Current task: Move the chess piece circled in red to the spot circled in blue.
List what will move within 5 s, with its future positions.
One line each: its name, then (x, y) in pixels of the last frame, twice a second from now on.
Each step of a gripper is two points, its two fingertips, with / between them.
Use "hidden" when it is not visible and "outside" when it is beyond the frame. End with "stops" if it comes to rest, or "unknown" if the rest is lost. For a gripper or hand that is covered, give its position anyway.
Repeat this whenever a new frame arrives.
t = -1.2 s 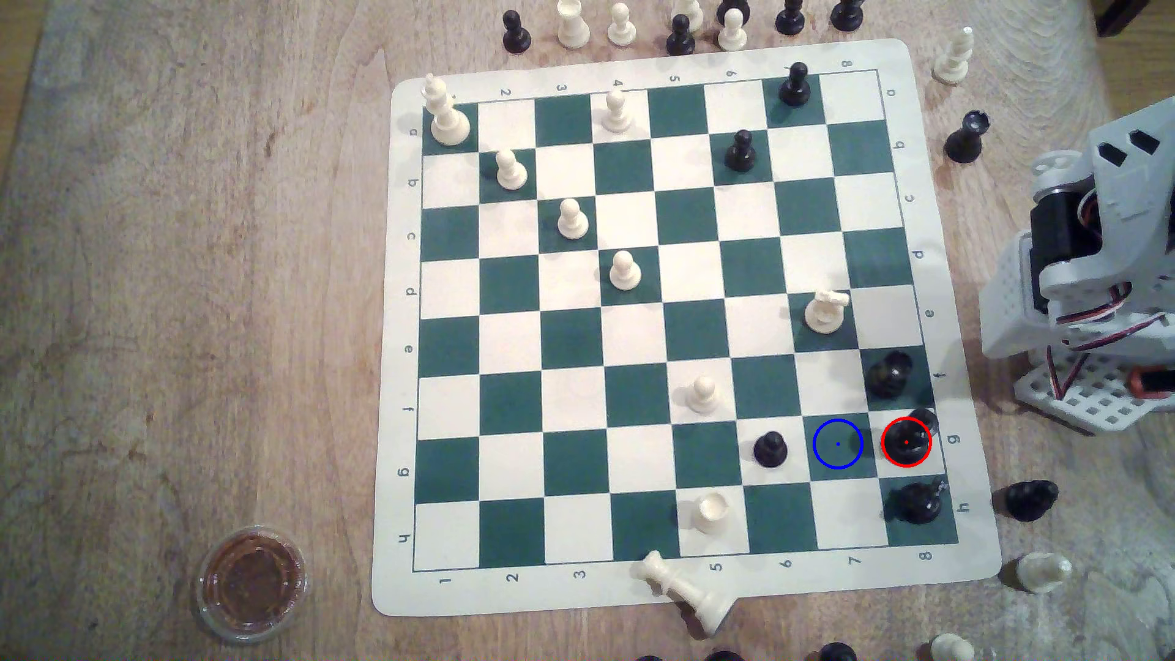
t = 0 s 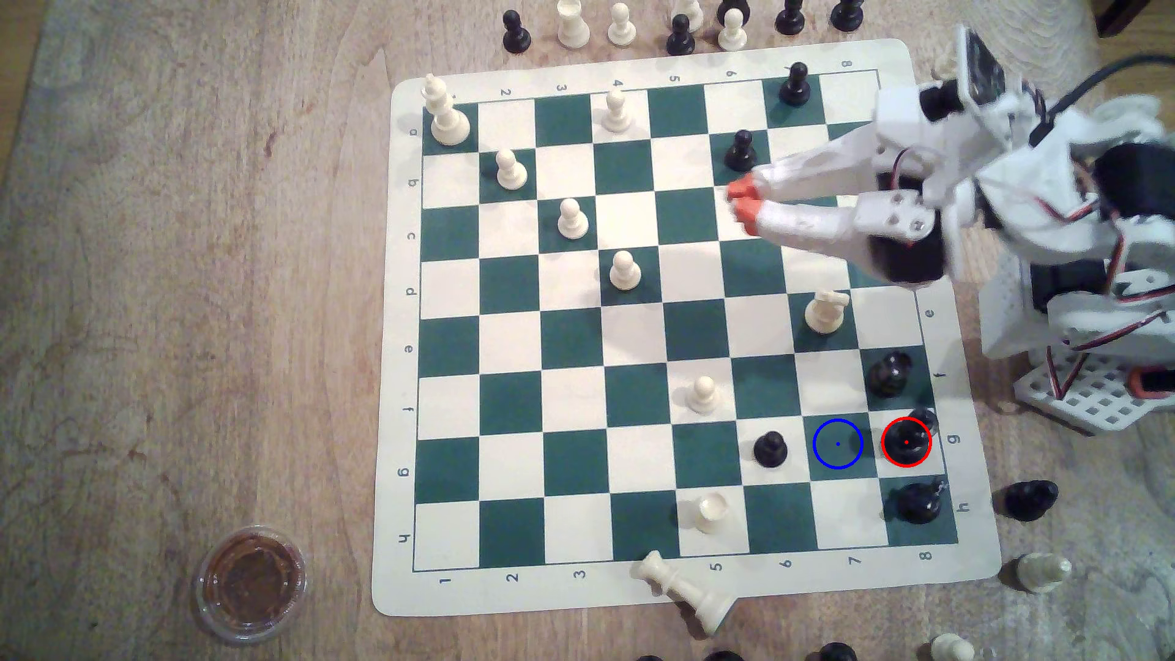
black chess king: (909, 437) (909, 437) (909, 437) (909, 437) (909, 437) hidden hidden (875, 439) (863, 440) (851, 442) (841, 442)
gripper: (727, 231)/(728, 231) (886, 344)/(907, 340) (939, 379)/(963, 367) (933, 409)/(957, 393) (927, 426)/(946, 412) (923, 432)/(937, 421) (943, 410)/(958, 400) (879, 431)/(894, 422) (841, 436)/(857, 428) (854, 438)/(869, 429) (850, 445)/(878, 429)

